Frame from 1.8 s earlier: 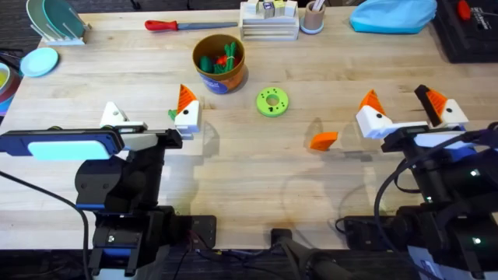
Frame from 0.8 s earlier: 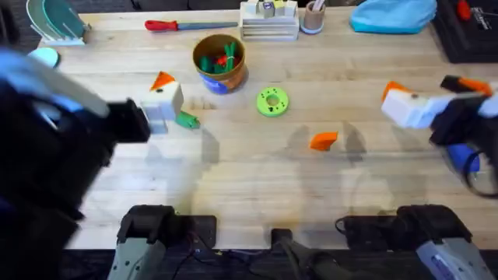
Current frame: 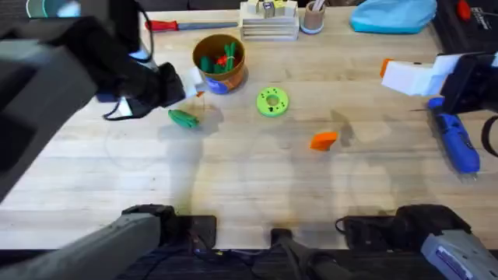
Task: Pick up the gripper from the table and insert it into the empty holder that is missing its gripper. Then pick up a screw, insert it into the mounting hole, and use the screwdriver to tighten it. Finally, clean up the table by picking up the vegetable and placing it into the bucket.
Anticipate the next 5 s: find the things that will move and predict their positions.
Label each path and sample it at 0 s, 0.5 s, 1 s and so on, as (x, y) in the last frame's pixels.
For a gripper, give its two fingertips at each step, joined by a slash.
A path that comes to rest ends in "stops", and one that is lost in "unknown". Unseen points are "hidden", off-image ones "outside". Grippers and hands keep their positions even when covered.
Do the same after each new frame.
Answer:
left gripper: (154, 92)/(200, 95) (161, 106)/(193, 113) (176, 85)/(227, 88) (191, 69)/(270, 66) (203, 51)/(292, 42) (207, 73)/(283, 106) (211, 97)/(276, 138) (213, 106)/(275, 145) (213, 105)/(274, 144) (217, 108)/(277, 149) (223, 112)/(280, 155)
right gripper: (386, 60)/(438, 62) (386, 60)/(438, 62) (386, 60)/(438, 62) (386, 60)/(438, 62) (386, 60)/(438, 62) (386, 60)/(438, 62) (386, 60)/(438, 62) (386, 60)/(438, 62) (383, 66)/(435, 66) (347, 113)/(388, 96) (322, 142)/(350, 120)

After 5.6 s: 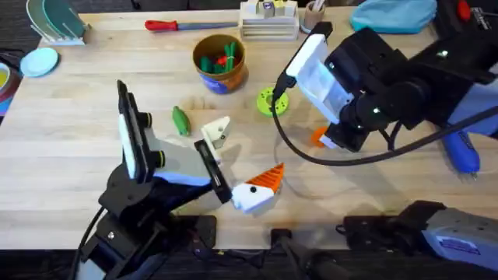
orange gripper finger: (324, 139) (308, 134) (281, 126) (260, 125) (244, 127) (231, 125) stops
left gripper: (229, 117)/(283, 163) (229, 117)/(283, 163) (229, 116)/(283, 163) (229, 116)/(283, 163) (227, 115)/(282, 161) (222, 113)/(279, 154) (219, 111)/(277, 149) (223, 113)/(280, 154) (246, 119)/(280, 154) (251, 121)/(280, 154) (251, 121)/(280, 154)
right gripper: (318, 143)/(333, 131) (308, 135)/(314, 133) (286, 125)/(290, 129) (268, 123)/(272, 129) (252, 123)/(258, 130) (234, 121)/(241, 129) (225, 120)/(233, 128) (226, 114)/(244, 130) (246, 90)/(261, 99) (260, 106)/(273, 99) (265, 114)/(277, 104)

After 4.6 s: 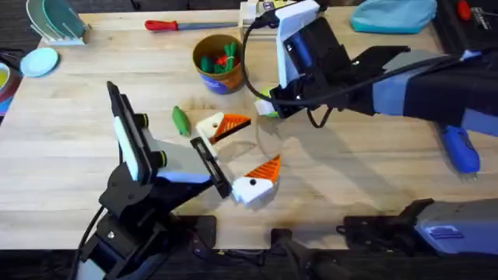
lime green screw holder ring: (272, 102) (272, 102) (272, 101) (275, 100) (285, 103) (289, 105) stops
right gripper: (262, 111)/(275, 100) (265, 114)/(277, 105) (267, 112)/(275, 106) (272, 110)/(275, 107) (281, 113)/(284, 110) (280, 100)/(283, 98) (252, 89)/(255, 86) (218, 125)/(221, 123) (212, 125)/(216, 123) stops

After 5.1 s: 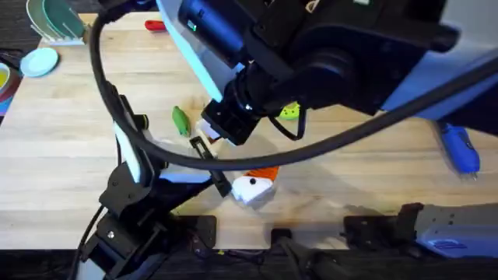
orange gripper finger: (230, 125) (230, 125) (230, 125) (230, 125) (236, 131) (245, 141) stops
small black screw: hidden (215, 124) (215, 124) (215, 124) (220, 132) (227, 143) stops
left gripper: (250, 120)/(280, 153) (250, 120)/(280, 154) (251, 121)/(280, 154) (251, 121)/(280, 154) (256, 126)/(274, 147) (263, 135)/(265, 137) stops
right gripper: (212, 127)/(216, 123) (219, 123)/(234, 101) (249, 132)/(269, 101) (294, 150)/(317, 117) (320, 170)/(341, 131) (319, 178)/(336, 131) (350, 137)/(385, 101) (397, 93)/(455, 74) (403, 107)/(457, 90) (410, 121)/(458, 107) (421, 119)/(453, 112)

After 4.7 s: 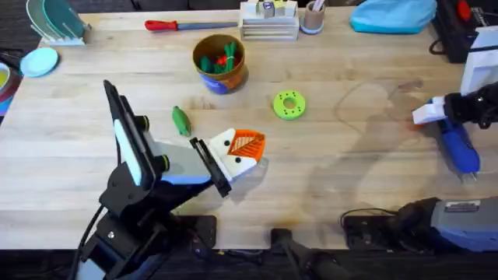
blue electric screwdriver: (454, 137) (446, 133) (472, 84) (444, 57) (367, 49) (288, 48) (248, 60) (242, 65) (241, 66) (241, 66) (240, 71)
right gripper: (412, 126)/(459, 114) (426, 114)/(450, 110) (467, 53)/(483, 54) (445, 21)/(460, 22) (369, 14)/(389, 10) (286, 17)/(308, 4) (230, 47)/(248, 25) (221, 59)/(238, 35) (219, 60)/(238, 36) (219, 59)/(238, 36) (220, 63)/(238, 40)

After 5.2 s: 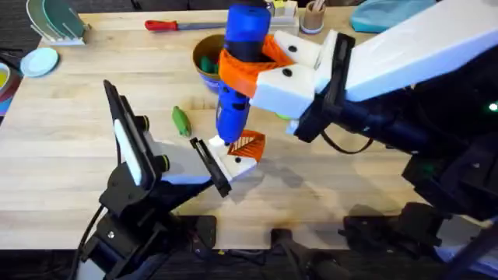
orange gripper finger: (245, 141) (245, 141) (245, 141) (245, 141) (245, 141) (245, 141) (225, 131) (191, 115) (157, 100) hidden hidden
blue electric screwdriver: (240, 71) (241, 37) hidden hidden hidden (450, 115) hidden hidden hidden hidden (450, 115)
left gripper: (263, 135)/(265, 137) (263, 135)/(265, 137) (263, 135)/(265, 137) (263, 135)/(265, 137) (263, 135)/(265, 137) (263, 135)/(265, 137) (243, 125)/(256, 129) (210, 109)/(241, 116) (176, 93)/(226, 102) (163, 88)/(214, 94) (158, 87)/(207, 90)
right gripper: (220, 63)/(238, 40) (229, 12)/(249, 0) (354, 52)/(373, 40) (428, 81)/(447, 68) (423, 93)/(447, 77) (418, 106)/(447, 86) (397, 109)/(431, 91) (367, 106)/(404, 91) (337, 103)/(377, 92) (333, 95)/(374, 85) (335, 89)/(377, 79)

